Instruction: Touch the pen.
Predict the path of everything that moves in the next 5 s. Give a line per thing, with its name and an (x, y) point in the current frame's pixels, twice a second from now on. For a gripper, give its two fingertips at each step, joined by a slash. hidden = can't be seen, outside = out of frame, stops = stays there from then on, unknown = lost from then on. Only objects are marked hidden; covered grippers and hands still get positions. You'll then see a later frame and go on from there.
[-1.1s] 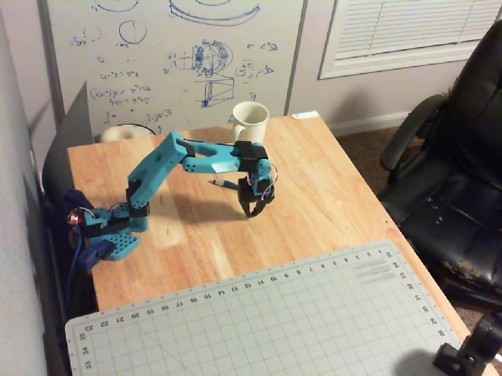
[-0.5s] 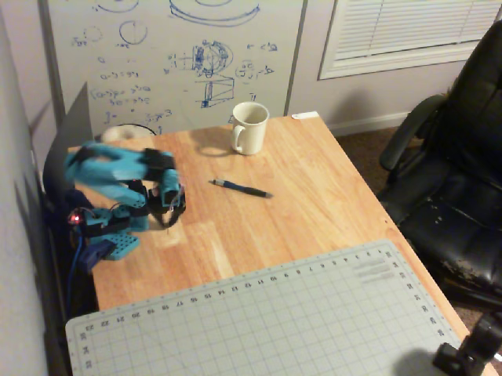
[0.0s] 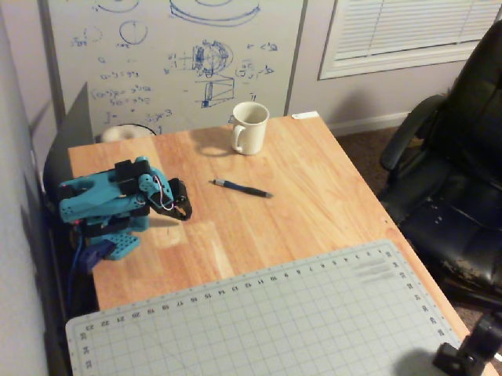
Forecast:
black robot gripper: (184, 220)/(187, 219) (184, 220)/(187, 219) (192, 208)/(195, 206) (200, 196)/(202, 193) (208, 159)/(210, 156) (238, 123)/(240, 120) (263, 143)/(266, 142) (258, 174)/(261, 173) (254, 185)/(257, 184) stops

